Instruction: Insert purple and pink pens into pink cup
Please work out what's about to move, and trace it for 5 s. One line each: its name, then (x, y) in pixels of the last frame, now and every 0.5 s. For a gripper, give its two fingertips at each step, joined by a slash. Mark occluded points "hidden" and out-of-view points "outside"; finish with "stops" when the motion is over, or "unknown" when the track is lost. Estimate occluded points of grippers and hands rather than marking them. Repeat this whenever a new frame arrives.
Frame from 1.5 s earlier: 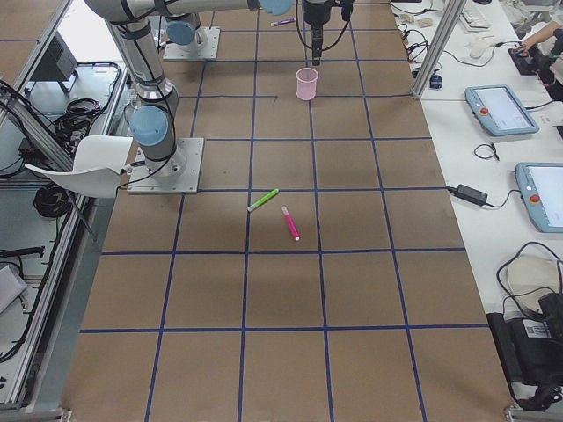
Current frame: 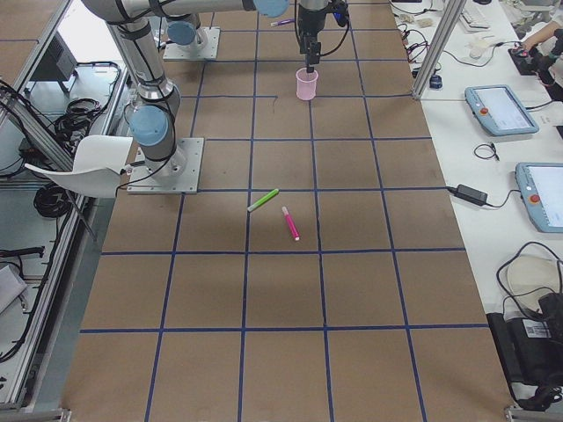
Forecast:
robot's left gripper: outside outside outside outside outside outside/(299, 3) (288, 5)/(295, 13) (288, 11)/(294, 20) (287, 15)/(293, 22) (288, 17)/(293, 23) (290, 20)/(291, 22)
robot's right gripper: (303, 54)/(310, 72) (299, 90)/(311, 110) (282, 144)/(304, 161) (275, 196)/(301, 203) (279, 220)/(305, 218) (284, 220)/(309, 214) (284, 217)/(308, 211) (288, 224)/(310, 216) (285, 230)/(306, 222) (284, 231)/(302, 225) (287, 230)/(298, 226)

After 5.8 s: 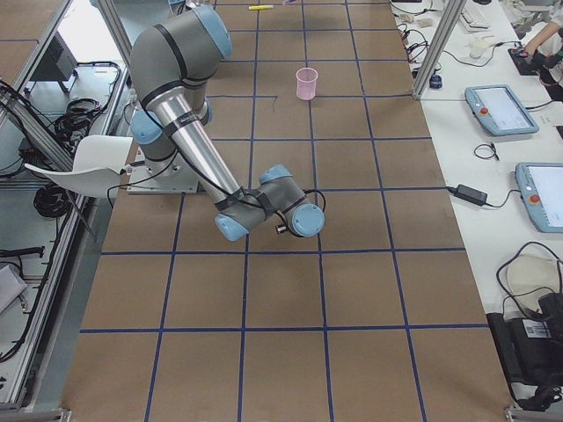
pink pen: hidden hidden (316, 140) (318, 103) (317, 74) (310, 56) (305, 64) (306, 71) (306, 79) (306, 83) (307, 84)
robot's right gripper: (290, 225)/(297, 223) (300, 197)/(307, 195) (312, 144)/(319, 143) (316, 108)/(323, 108) (314, 71)/(320, 71) (305, 60)/(311, 60) (304, 69)/(310, 67) (305, 75)/(311, 73) (308, 76)/(314, 74) (304, 72)/(322, 65) (309, 64)/(331, 57)

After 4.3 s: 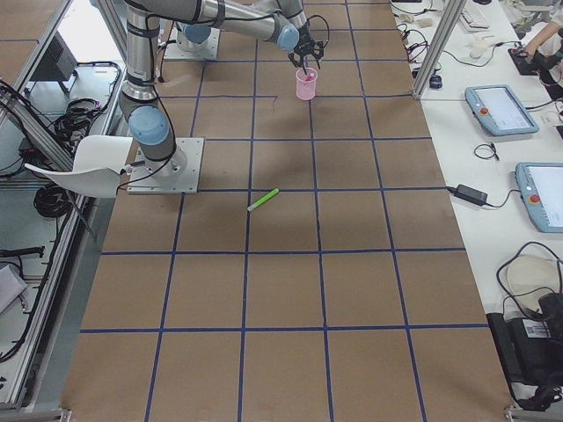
purple pen: hidden hidden hidden hidden hidden (318, 53) (315, 60) (312, 67) (310, 72) (308, 75) (307, 76)
robot's left gripper: outside outside (321, 0)/(323, 2) (325, 17)/(327, 18) (326, 31)/(328, 33) (331, 43)/(333, 45) (325, 53)/(327, 55) (321, 58)/(322, 60) (318, 61)/(320, 63) (314, 54)/(324, 64) (322, 37)/(331, 48)
robot's right gripper: (307, 74)/(318, 70) (306, 67)/(327, 59) (308, 64)/(331, 59) (298, 57)/(321, 60) (292, 50)/(309, 61) (292, 41)/(302, 55) (299, 39)/(301, 55) stops

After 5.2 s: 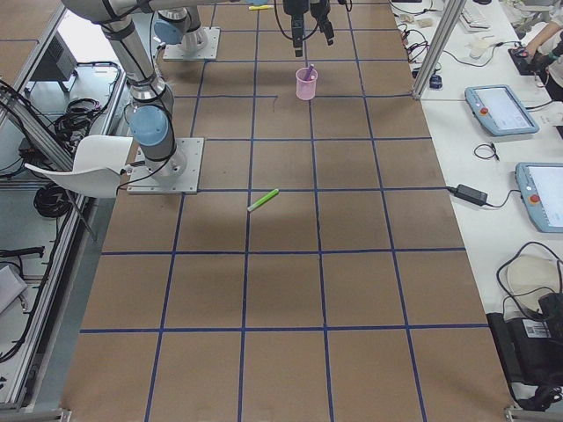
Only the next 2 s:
robot's left gripper: (321, 30)/(328, 42) (316, 11)/(320, 20) outside/(306, 0) outside outside

